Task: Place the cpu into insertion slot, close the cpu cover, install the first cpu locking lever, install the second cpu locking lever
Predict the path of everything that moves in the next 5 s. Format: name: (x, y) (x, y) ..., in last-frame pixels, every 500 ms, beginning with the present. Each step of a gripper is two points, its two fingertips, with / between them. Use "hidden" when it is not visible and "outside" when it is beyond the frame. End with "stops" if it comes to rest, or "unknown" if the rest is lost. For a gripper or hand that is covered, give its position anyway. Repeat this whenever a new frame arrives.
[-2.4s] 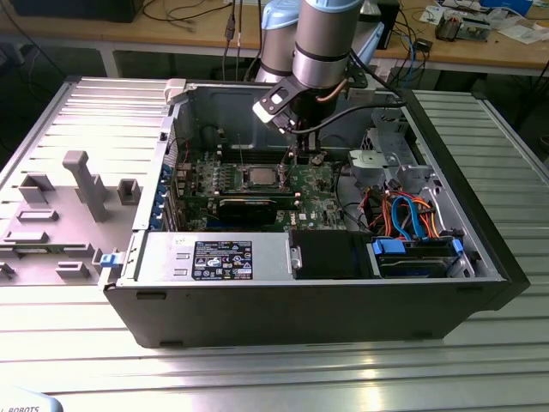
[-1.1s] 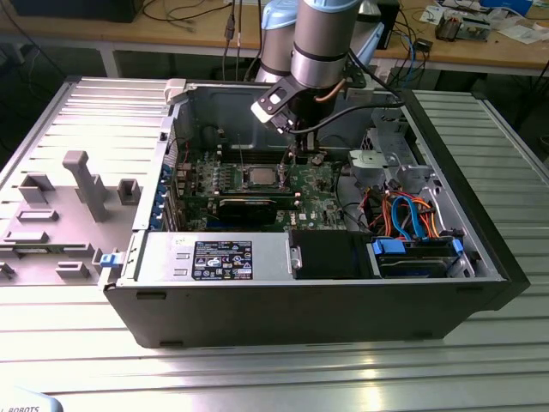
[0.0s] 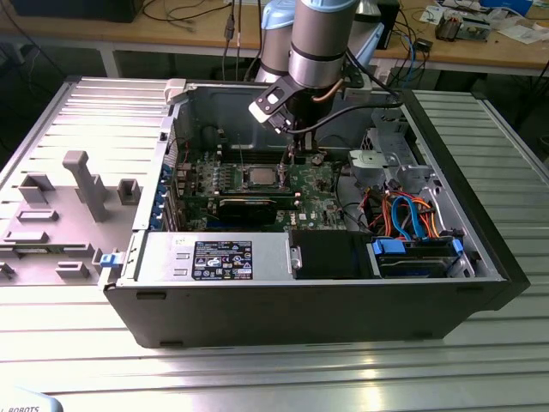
metal CPU socket cover: (287, 162) (286, 162) (285, 162) (285, 162) (284, 162) (283, 161) (282, 161) (275, 165) (265, 173) stops
gripper: (299, 162)/(299, 162) (298, 162)/(298, 162) (297, 162)/(297, 162) (297, 162)/(297, 162) (295, 162)/(295, 162) (294, 162)/(294, 162) (292, 162)/(292, 162) (288, 162)/(288, 162) (286, 163)/(285, 162) stops

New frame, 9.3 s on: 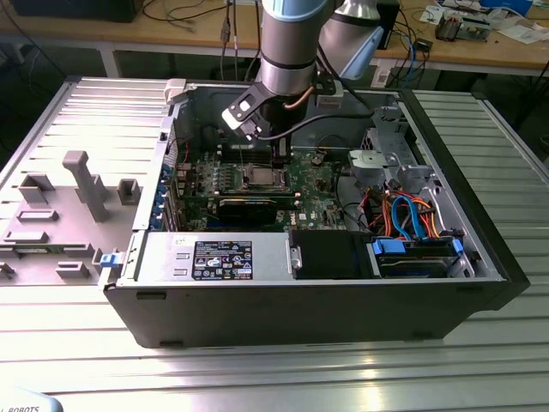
gripper: (277, 167)/(277, 167) (270, 172)/(270, 172) (262, 173)/(262, 173) (257, 173)/(257, 173) (254, 173)/(254, 173) (252, 175)/(252, 174) (251, 177)/(251, 177) (251, 175)/(251, 175) (258, 175)/(258, 175) (253, 175)/(253, 175) (252, 177)/(252, 177)

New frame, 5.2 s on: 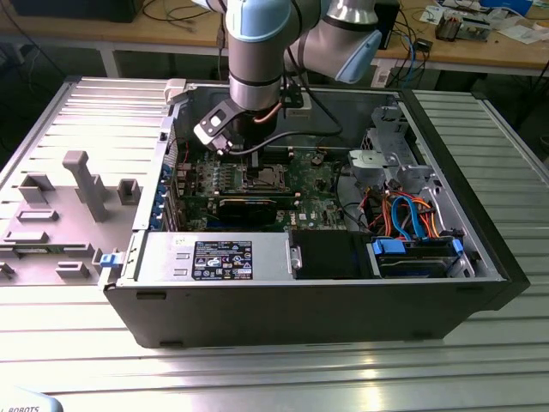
gripper: (252, 177)/(252, 177) (252, 176)/(252, 176) (253, 175)/(253, 175) (264, 175)/(264, 175) (266, 175)/(266, 175) (266, 175)/(266, 175) (266, 175)/(266, 175) (266, 172)/(266, 172) stops

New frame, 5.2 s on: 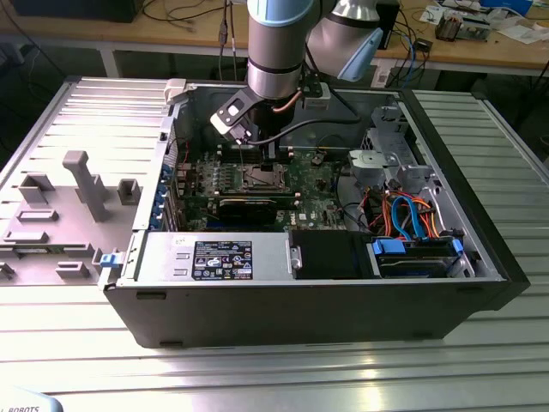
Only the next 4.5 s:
gripper: (266, 170)/(266, 169) (266, 169)/(266, 169) (266, 166)/(266, 165) (267, 164)/(267, 164) (267, 164)/(267, 164) (267, 163)/(267, 163) (267, 160)/(267, 160) (267, 157)/(267, 157) (267, 154)/(267, 154) (268, 151)/(268, 151)

